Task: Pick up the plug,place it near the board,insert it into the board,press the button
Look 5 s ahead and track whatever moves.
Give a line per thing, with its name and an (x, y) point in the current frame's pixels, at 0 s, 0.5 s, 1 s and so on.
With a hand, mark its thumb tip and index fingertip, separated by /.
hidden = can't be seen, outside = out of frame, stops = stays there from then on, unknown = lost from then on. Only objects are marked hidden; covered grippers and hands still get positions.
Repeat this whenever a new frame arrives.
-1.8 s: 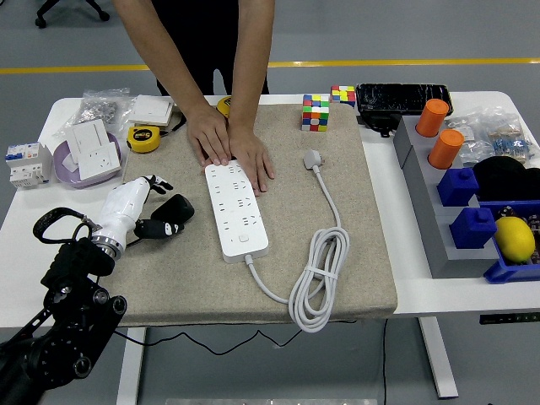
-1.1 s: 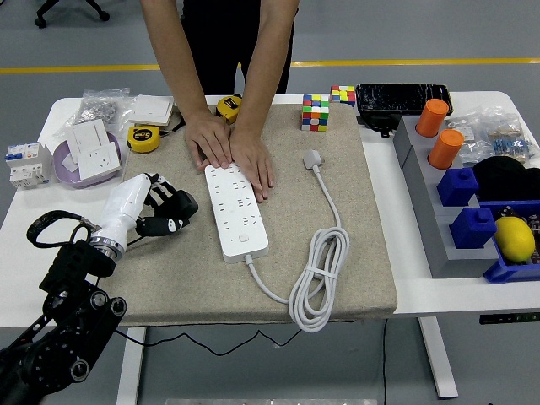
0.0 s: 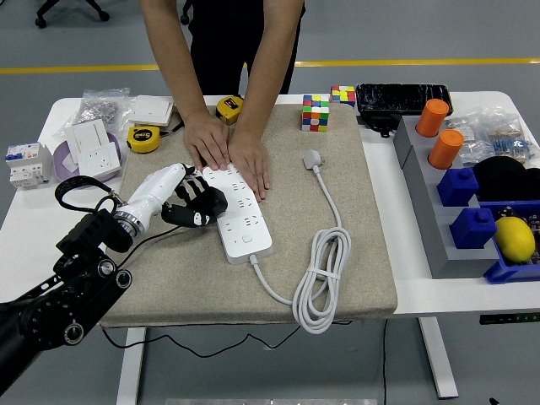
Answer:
left robot hand: (214, 219)/(208, 187) (211, 223)/(204, 191) (216, 223)/(209, 192) (220, 224)/(213, 193) (221, 186)/(206, 156) (215, 167)/(199, 142) (216, 186)/(204, 168) (234, 210)/(220, 191) (250, 219)/(234, 198) (269, 223)/(250, 195) (280, 219)/(256, 178)

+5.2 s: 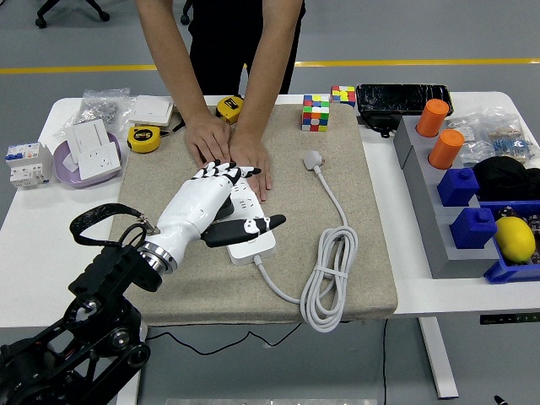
left robot hand: (285, 218)/(260, 170) (256, 256)/(264, 221) (243, 262)/(256, 230) (239, 263)/(253, 232) (236, 268)/(251, 237) (236, 267)/(251, 236) (234, 253)/(246, 225) (235, 241)/(239, 216) (242, 262)/(244, 222) (251, 267)/(255, 234) (245, 260)/(250, 237)

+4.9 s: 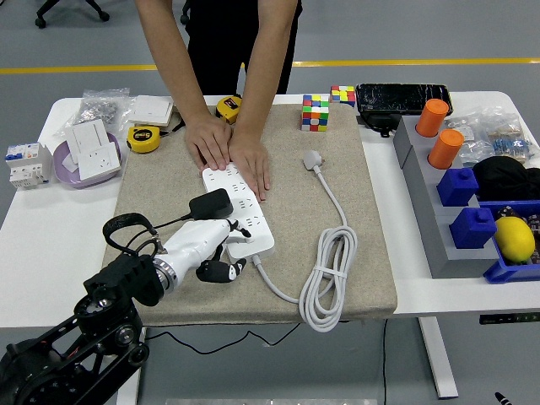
left robot hand: (245, 260)/(250, 236) (245, 260)/(252, 239) (243, 259)/(251, 240) (242, 260)/(252, 241) (240, 260)/(252, 242) (239, 254)/(250, 233) (246, 210)/(255, 188) (256, 191)/(249, 157) (252, 208)/(235, 166) (241, 219)/(229, 182) (230, 219)/(226, 189)

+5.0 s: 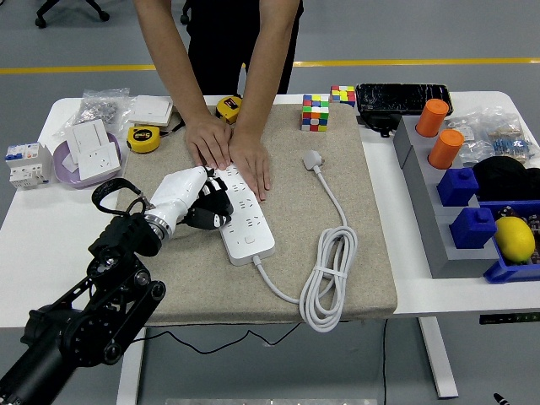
black power adapter plug: (212, 207) (208, 208) (195, 188) (179, 203) (178, 211) (177, 216) stops
left robot hand: (230, 219)/(226, 189) (227, 218)/(222, 189) (213, 200)/(208, 170) (197, 213)/(191, 186) (210, 187)/(193, 161) (205, 160)/(195, 136) (162, 146)/(185, 130) (125, 150)/(169, 148) (132, 156)/(172, 159) (153, 160)/(181, 163) (171, 164)/(189, 166)
human hand on the left: (229, 143)/(229, 164) (229, 143)/(229, 164) (229, 143)/(229, 164) (229, 143)/(229, 164) (229, 143)/(229, 164) (229, 143)/(229, 164) (213, 100)/(211, 116) outside outside outside outside
human hand on the right: (234, 165)/(259, 201) (233, 165)/(257, 201) (234, 165)/(258, 201) (234, 165)/(258, 201) (234, 165)/(258, 201) (242, 118)/(260, 144) (295, 52)/(302, 57) (347, 71)/(354, 70) (336, 78)/(343, 80) (307, 71)/(314, 78) (283, 65)/(289, 73)

